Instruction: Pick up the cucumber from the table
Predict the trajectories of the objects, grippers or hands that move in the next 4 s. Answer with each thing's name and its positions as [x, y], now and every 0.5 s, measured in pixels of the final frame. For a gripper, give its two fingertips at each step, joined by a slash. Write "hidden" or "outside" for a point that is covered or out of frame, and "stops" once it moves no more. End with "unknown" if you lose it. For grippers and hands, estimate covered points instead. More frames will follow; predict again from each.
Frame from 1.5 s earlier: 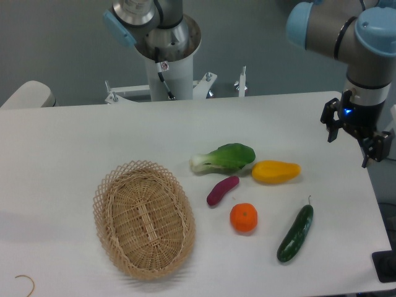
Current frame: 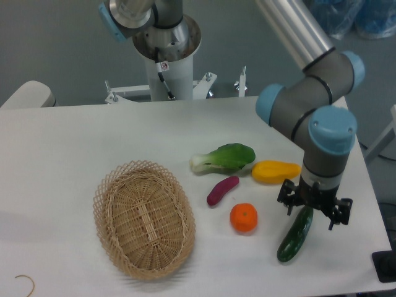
dark green cucumber: [296, 233] [296, 233] [296, 233] [296, 233] [296, 233] [296, 233] [300, 232] [294, 216] [294, 188]
gripper: [328, 226]/[291, 213] [336, 244]/[300, 232] [332, 230]/[298, 215] [324, 228]/[292, 214] [315, 233]/[283, 219] [308, 235]/[288, 226] [307, 234]/[294, 229] [306, 220]/[292, 214] [302, 183]/[288, 175]

